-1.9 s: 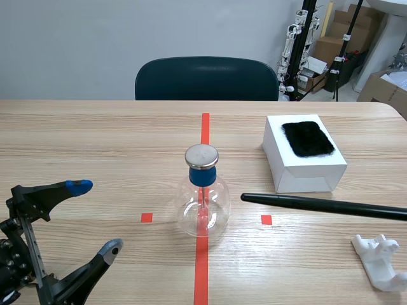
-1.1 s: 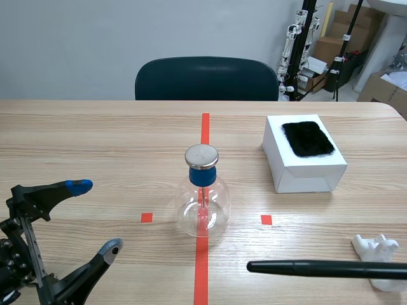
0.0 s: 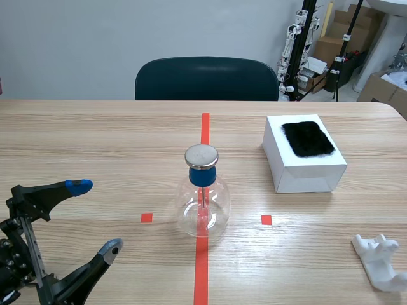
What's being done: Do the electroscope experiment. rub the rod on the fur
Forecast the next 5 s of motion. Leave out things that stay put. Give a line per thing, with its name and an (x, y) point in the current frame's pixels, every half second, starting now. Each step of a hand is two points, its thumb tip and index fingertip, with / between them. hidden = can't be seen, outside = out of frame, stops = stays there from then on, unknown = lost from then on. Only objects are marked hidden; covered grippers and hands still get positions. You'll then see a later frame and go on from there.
black rod: hidden (380, 59) (363, 99) (352, 132) (352, 134) (356, 133) (354, 133) (354, 133) (356, 133) stops
human hand: outside outside outside outside outside (7, 83)/(14, 83) (3, 86)/(7, 86) (0, 87)/(2, 87) stops

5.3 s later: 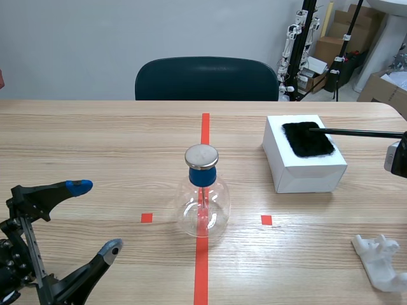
black rod: (358, 132) (364, 115) (345, 65) (318, 57) (286, 113) (276, 146) (278, 141) (312, 183) (353, 236) (388, 262) (389, 239)

